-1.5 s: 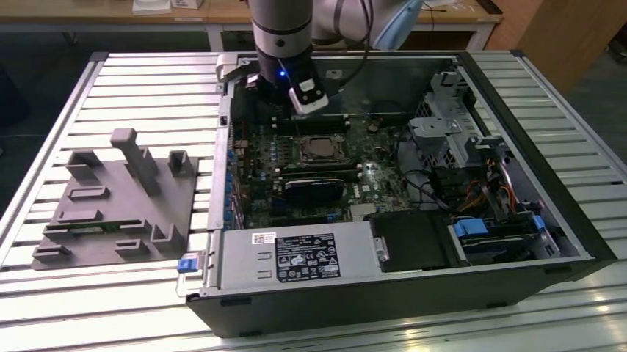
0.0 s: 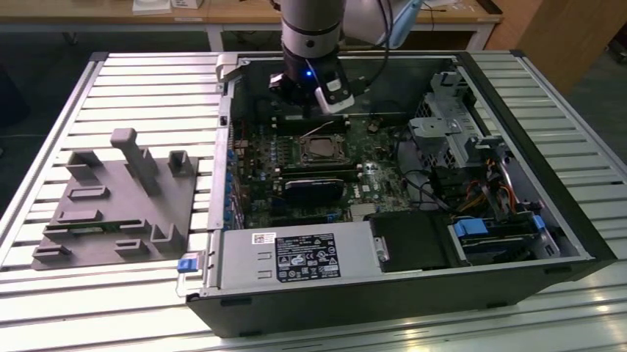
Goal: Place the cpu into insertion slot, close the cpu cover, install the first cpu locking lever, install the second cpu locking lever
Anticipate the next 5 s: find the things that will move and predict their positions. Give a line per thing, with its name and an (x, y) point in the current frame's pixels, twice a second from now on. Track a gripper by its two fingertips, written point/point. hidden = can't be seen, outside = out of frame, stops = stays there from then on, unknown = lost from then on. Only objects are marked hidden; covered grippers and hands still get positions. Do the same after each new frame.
gripper: (308, 120)/(307, 120) (312, 120)/(312, 119) (314, 120)/(313, 120) (314, 121)/(314, 121) (316, 122)/(316, 122) (318, 124)/(318, 124) (319, 126)/(319, 126) (319, 127)/(319, 127) stops

